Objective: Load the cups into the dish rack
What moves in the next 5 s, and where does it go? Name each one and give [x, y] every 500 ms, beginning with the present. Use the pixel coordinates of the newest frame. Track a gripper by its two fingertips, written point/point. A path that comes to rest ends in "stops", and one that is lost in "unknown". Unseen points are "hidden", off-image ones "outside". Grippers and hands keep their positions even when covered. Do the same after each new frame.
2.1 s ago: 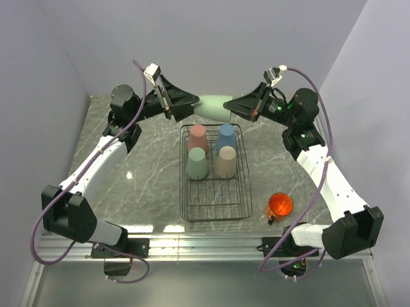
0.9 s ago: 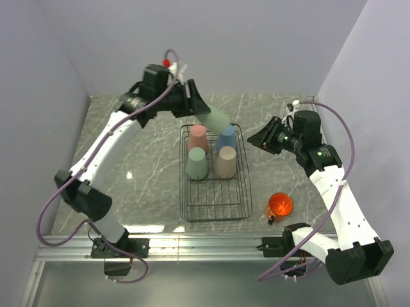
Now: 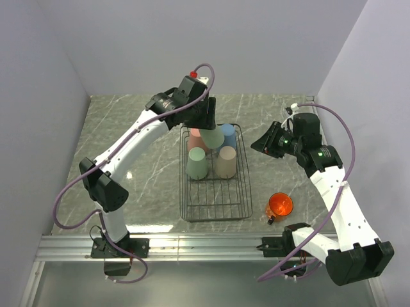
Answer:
pale green cup: [211, 136] [209, 140] [212, 145] [212, 149] [213, 153] stops
orange mug with black handle: [279, 207] [279, 207] [279, 207] [279, 207] [279, 207] [279, 207] [279, 207] [279, 207] [280, 207] [281, 207] [287, 174]
robot's left gripper: [200, 125]/[214, 127] [200, 130]/[214, 132] [204, 135]/[218, 138] [204, 138]/[218, 142] [206, 142]/[220, 146] [203, 140]/[224, 147] [204, 130]/[227, 136] [187, 124]/[212, 126] [188, 133]/[211, 135] stops
robot's right gripper: [252, 145]/[255, 147] [252, 148]/[255, 149] [252, 148]/[254, 149] [252, 149]/[254, 149] [252, 149]/[254, 150] [252, 150]/[253, 151] [256, 154]/[257, 154] [261, 179]/[279, 188] [265, 195]/[278, 202] [269, 202]/[269, 202] [276, 175]/[277, 175]

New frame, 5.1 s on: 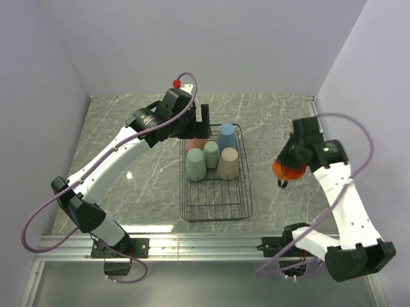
orange mug with black handle: [288, 169] [259, 126] [235, 111] [223, 121] [212, 130] [215, 154] [224, 182] [224, 195] [226, 200] [231, 203] [231, 205]
robot's left gripper: [187, 132]/[211, 133] [215, 130]/[223, 124] [220, 127]/[222, 122] [222, 121]/[223, 120] [208, 131]/[210, 131] [204, 161]/[206, 162] [209, 187]/[210, 189] [209, 199]/[210, 200] [214, 203]/[215, 204] [214, 203]/[222, 211] [211, 198]/[224, 209]
robot's right gripper: [278, 162]/[279, 163] [250, 110]/[250, 111] [240, 98]/[239, 98] [232, 101]/[232, 102] [239, 108]/[241, 121] [265, 123]/[274, 135] [263, 137]/[272, 150] [262, 147]/[271, 160] [262, 155]/[271, 167] [263, 158]/[273, 169] [262, 161]/[272, 172]

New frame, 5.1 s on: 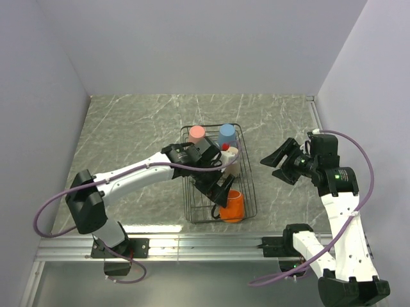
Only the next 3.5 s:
robot's left gripper: [212, 195]/[226, 206] [181, 151]/[202, 157] [135, 148]/[159, 142] [116, 161]/[139, 151] [119, 161]/[142, 153] [98, 166]/[119, 154] [101, 159]/[120, 149] [110, 151]/[130, 144]
robot's right gripper: [262, 161]/[272, 172] [261, 152]/[271, 161] [262, 162]/[273, 166] [263, 167]/[277, 170] [264, 170]/[279, 170] [264, 173]/[281, 171] stops

